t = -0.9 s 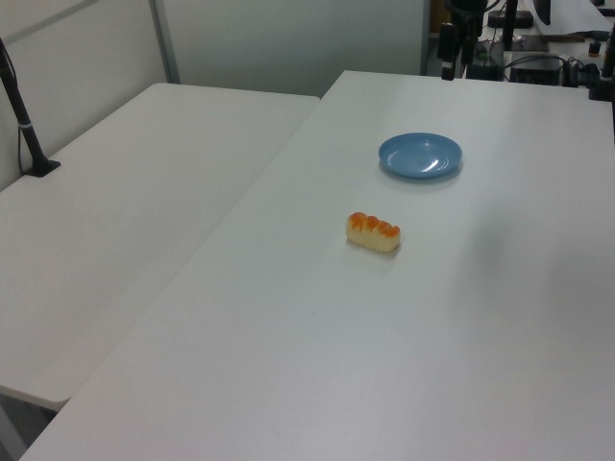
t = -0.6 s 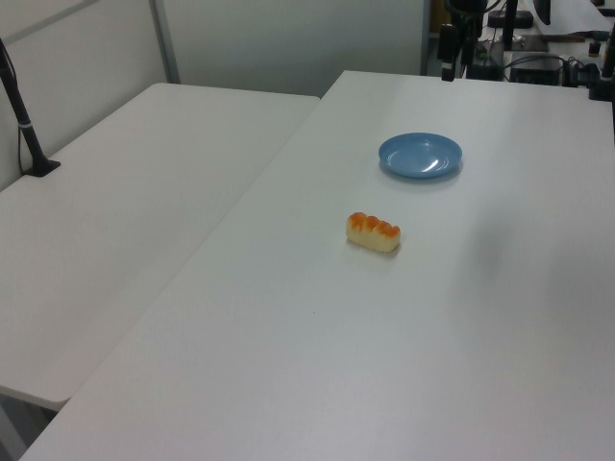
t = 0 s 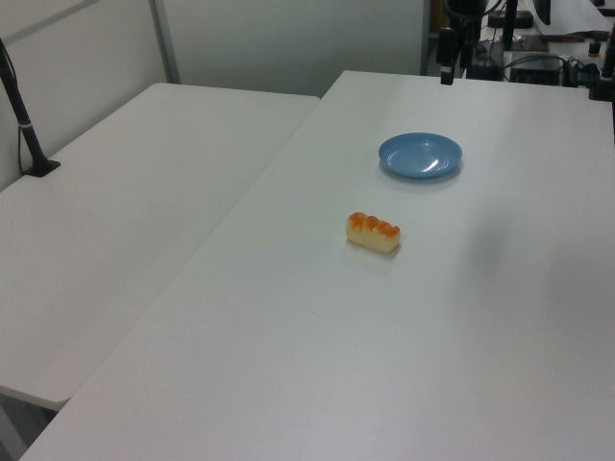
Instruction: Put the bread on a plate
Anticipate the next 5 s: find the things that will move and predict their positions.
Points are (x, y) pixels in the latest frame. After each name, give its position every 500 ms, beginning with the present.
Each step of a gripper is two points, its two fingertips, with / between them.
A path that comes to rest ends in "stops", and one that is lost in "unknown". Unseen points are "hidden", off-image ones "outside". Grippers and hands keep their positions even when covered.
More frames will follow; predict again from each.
bread roll: (373, 232) (373, 232) (373, 232) (373, 232) (373, 232) (373, 232) (369, 226) (382, 170) (403, 141) (410, 150) (412, 154)
gripper: (464, 70)/(447, 86) (454, 94)/(439, 111) (419, 132)/(403, 151) (406, 167)/(384, 186) (396, 212)/(375, 235) (389, 231)/(367, 253) (379, 236)/(369, 245) (387, 176)/(379, 185) (411, 143)/(403, 152) (421, 154)/(412, 164) (426, 144)/(406, 164)

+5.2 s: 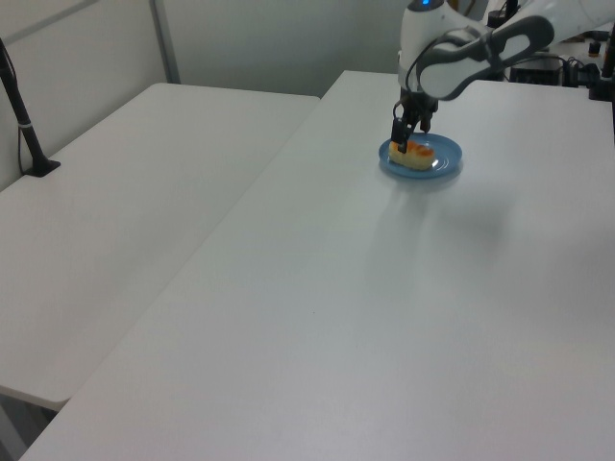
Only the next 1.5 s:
gripper: (424, 132)/(403, 152) (440, 98)/(419, 117) stops

